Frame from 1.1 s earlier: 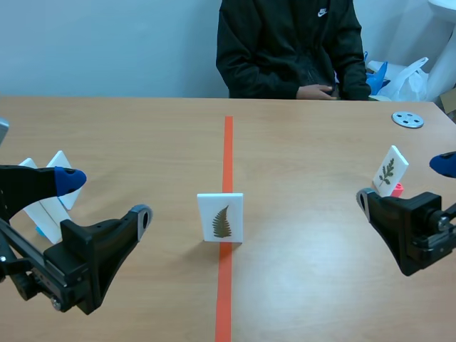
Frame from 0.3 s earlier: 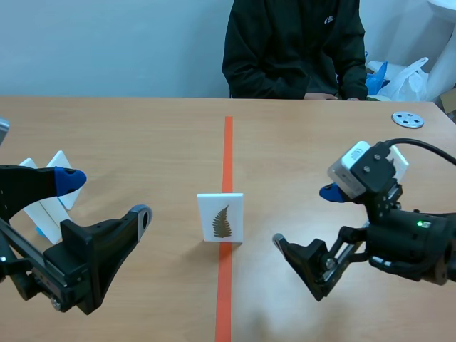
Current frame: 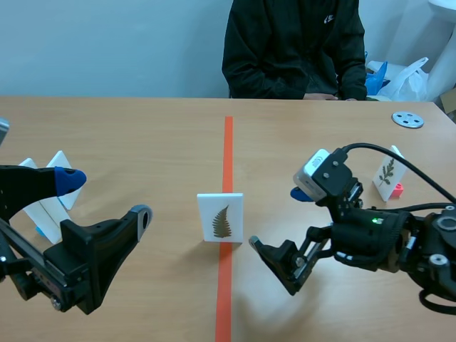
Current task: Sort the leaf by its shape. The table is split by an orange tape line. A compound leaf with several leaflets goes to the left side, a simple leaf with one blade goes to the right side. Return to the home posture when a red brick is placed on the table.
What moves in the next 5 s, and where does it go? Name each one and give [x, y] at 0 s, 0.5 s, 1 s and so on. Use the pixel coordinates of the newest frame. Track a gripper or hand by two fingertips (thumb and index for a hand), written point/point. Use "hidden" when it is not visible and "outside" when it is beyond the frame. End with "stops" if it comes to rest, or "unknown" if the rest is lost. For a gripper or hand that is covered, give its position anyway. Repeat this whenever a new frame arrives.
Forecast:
white card with fern leaf picture: [221, 217] [221, 217] [221, 217] [220, 220] [227, 213] [280, 195] [344, 176] [379, 169] [388, 182] [390, 192] [389, 195]
robot's right gripper: [261, 238]/[298, 195] [216, 241]/[251, 197] [220, 232]/[243, 204] [225, 223]/[234, 211] [234, 212]/[236, 210] [268, 164]/[270, 162] [362, 158]/[365, 157] [391, 169]/[395, 169] [397, 183]/[400, 183] [400, 191]/[404, 192] [392, 174]/[414, 174]

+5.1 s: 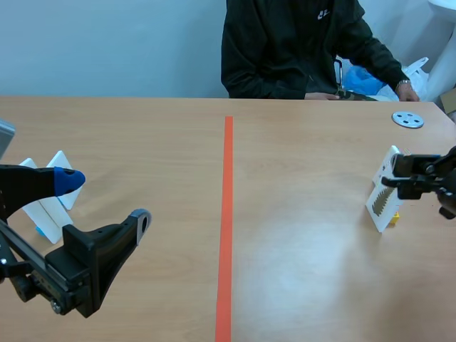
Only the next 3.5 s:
red and green toy brick flower: hidden hidden hidden [368, 56] [299, 56] [266, 104] [246, 163] [227, 222]
hand on the left: [338, 96]/[336, 100] [339, 97]/[338, 101] [340, 98]/[339, 102] [337, 74]/[347, 81] [283, 49]/[290, 53] [254, 79]/[247, 93] [236, 122]/[211, 149] [217, 165]/[175, 206]
hand on the right: [402, 103]/[413, 105] outside outside [361, 51]/[372, 53] [315, 65]/[314, 89] outside outside outside
robot's right gripper: [402, 158]/[424, 158] [399, 127]/outside [379, 190]/[439, 164] [375, 196]/[433, 171] [375, 194]/[433, 169] [375, 194]/[433, 169] [380, 186]/[441, 167] [380, 188]/[440, 168]

